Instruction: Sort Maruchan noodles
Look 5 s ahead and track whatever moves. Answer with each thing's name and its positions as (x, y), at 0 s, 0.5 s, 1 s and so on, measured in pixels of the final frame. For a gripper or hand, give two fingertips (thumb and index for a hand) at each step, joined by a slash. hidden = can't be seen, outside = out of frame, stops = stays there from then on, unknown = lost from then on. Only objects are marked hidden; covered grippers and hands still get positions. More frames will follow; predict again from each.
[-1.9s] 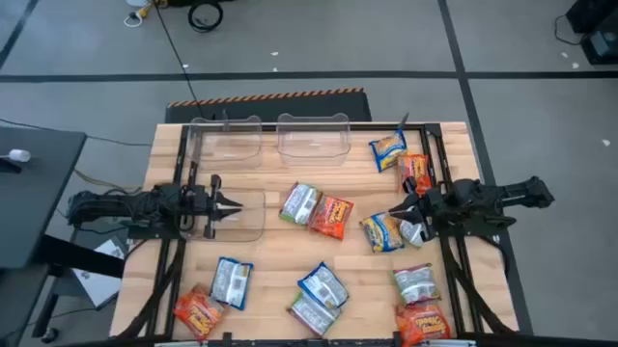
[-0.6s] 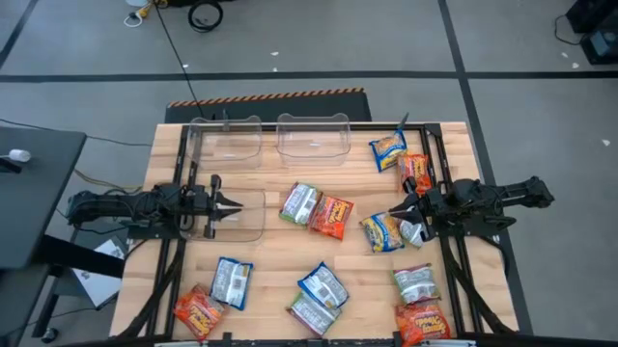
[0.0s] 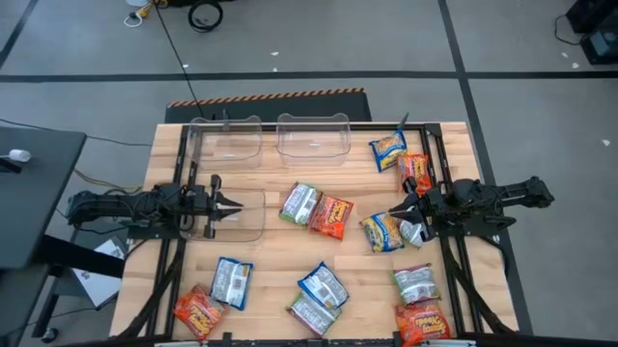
robot's right gripper: (389, 214)/(388, 211) (388, 212)/(387, 208) (386, 199)/(386, 195) (389, 181)/(389, 178) (367, 203)/(367, 200) (357, 215)/(357, 212) (352, 193)/(352, 189) (351, 228)/(351, 225) (369, 241)/(368, 238) (373, 243)/(368, 229) (372, 243)/(367, 231)

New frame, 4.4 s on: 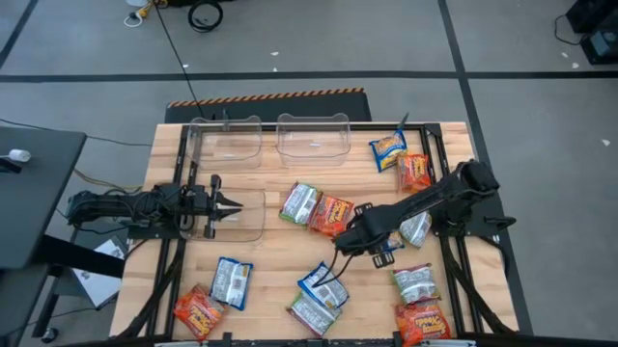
blue and yellow noodle packet: (382, 231) (383, 231) (384, 231) (378, 223) (343, 182) (308, 141) (290, 134) (288, 130) (287, 133) (287, 137) (285, 139)
robot's right gripper: (375, 244)/(370, 233) (371, 243)/(366, 230) (375, 241)/(371, 232) (376, 230)/(376, 230) (350, 191)/(350, 190) (305, 132)/(305, 132) (290, 127)/(290, 127) (291, 121)/(291, 121) (291, 124)/(291, 123) (287, 133)/(288, 132) (285, 144)/(288, 139)

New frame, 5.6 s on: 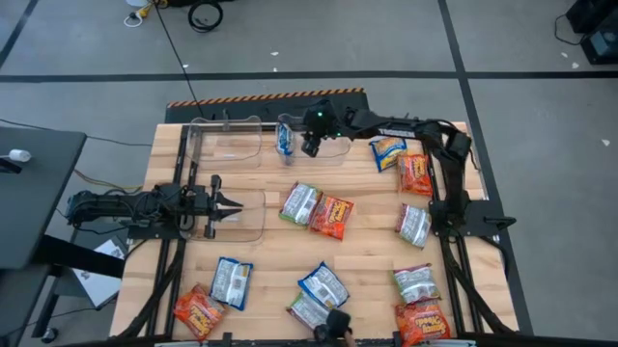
blue and yellow noodle packet: (388, 150) (388, 150) (388, 150) (388, 150) (388, 150) (390, 151) (394, 161) (397, 172) stops
orange noodle packet: (415, 173) (415, 173) (415, 174) (416, 175) (412, 187) (406, 197) (403, 198) (402, 202) stops
green and white noodle packet: (413, 225) (413, 225) (413, 225) (413, 225) (417, 235) (421, 246) stops
robot's right gripper: (302, 135)/(307, 126) (371, 133)/(380, 126) (407, 165)/(417, 161) (400, 180)/(410, 176) (405, 174)/(415, 172) (386, 159)/(396, 156) (391, 142)/(400, 141) (388, 157)/(396, 155) (396, 183)/(390, 174) (399, 194)/(386, 188) (401, 198)/(388, 193)

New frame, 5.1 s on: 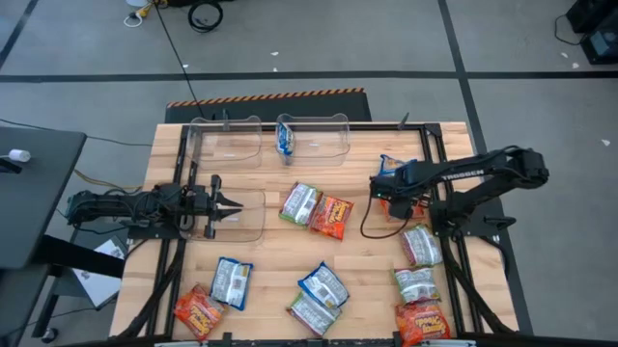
blue and yellow noodle packet: (397, 172) (397, 172) (398, 166) (357, 162) (305, 131) (299, 136) (295, 140) (299, 142) stops
robot's right gripper: (406, 196)/(392, 191) (400, 186)/(388, 182) (390, 179)/(389, 179) (349, 160)/(349, 160) (308, 120)/(308, 120) (303, 129)/(303, 128) (296, 136)/(298, 132) (311, 135)/(315, 128) (297, 136)/(301, 125) (298, 144)/(299, 136) (296, 130)/(296, 130)

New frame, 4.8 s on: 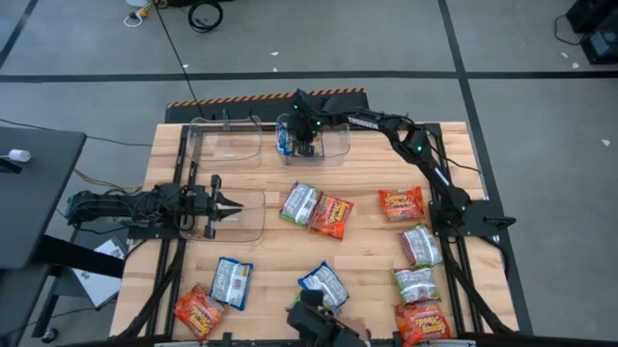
blue and yellow noodle packet: (300, 143) (301, 132) (295, 134) (294, 138) (294, 142) (294, 143) (294, 143) (284, 123) (285, 126) (290, 135) (291, 140)
operator's hand: (334, 330)/(341, 318) outside outside outside (322, 336)/(329, 326) (319, 334)/(326, 324) (322, 337)/(326, 328) outside outside outside outside
robot's right gripper: (298, 139)/(298, 138) (294, 121)/(294, 120) (289, 134)/(289, 134) (292, 141)/(292, 140) (296, 144)/(298, 136) (294, 152)/(296, 140) (298, 142)/(298, 141) (283, 111)/(283, 111) (276, 129)/(276, 128) (287, 130)/(287, 130) (293, 136)/(293, 136)

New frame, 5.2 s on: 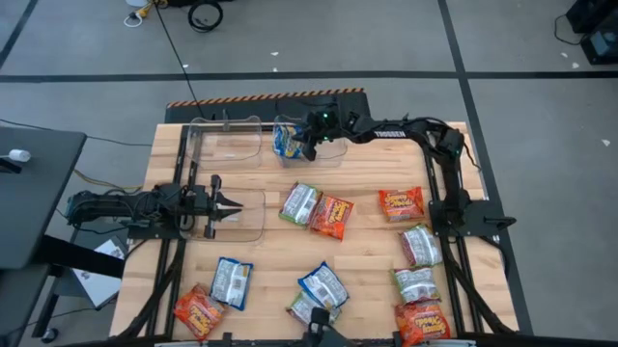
blue and yellow noodle packet: (279, 140) (277, 140) (275, 141) (273, 142) (272, 142) (267, 142) (267, 142) (279, 145) (287, 147) stops
blue and yellow noodle packet: (291, 142) (291, 143) (291, 145) (290, 146) (287, 145) (280, 145) (283, 147) (295, 149) (303, 151) stops
clear plastic bin: (310, 141) (307, 141) (305, 142) (303, 143) (302, 143) (297, 144) (297, 144) (309, 146) (317, 147) stops
operator's hand: outside outside outside (336, 341)/(342, 330) (329, 343)/(336, 333) (325, 340)/(330, 329) (354, 344)/(361, 334) (370, 345)/(378, 337) outside outside outside
robot's left gripper: (243, 206)/(243, 210) (243, 206)/(243, 210) (243, 207)/(243, 210) (243, 207)/(243, 210) (243, 207)/(243, 210) (244, 203)/(244, 206) (240, 189)/(239, 191) (240, 193)/(240, 194) (239, 228)/(239, 229) (238, 283)/(238, 283) (267, 279)/(267, 279)
robot's right gripper: (291, 139)/(292, 139) (284, 139)/(284, 139) (285, 142)/(287, 138) (306, 147)/(309, 138) (299, 160)/(301, 152) (296, 150)/(297, 142) (320, 145)/(322, 137) (341, 158)/(341, 149) (345, 148)/(346, 139) (319, 226)/(318, 216) (322, 313)/(320, 301)

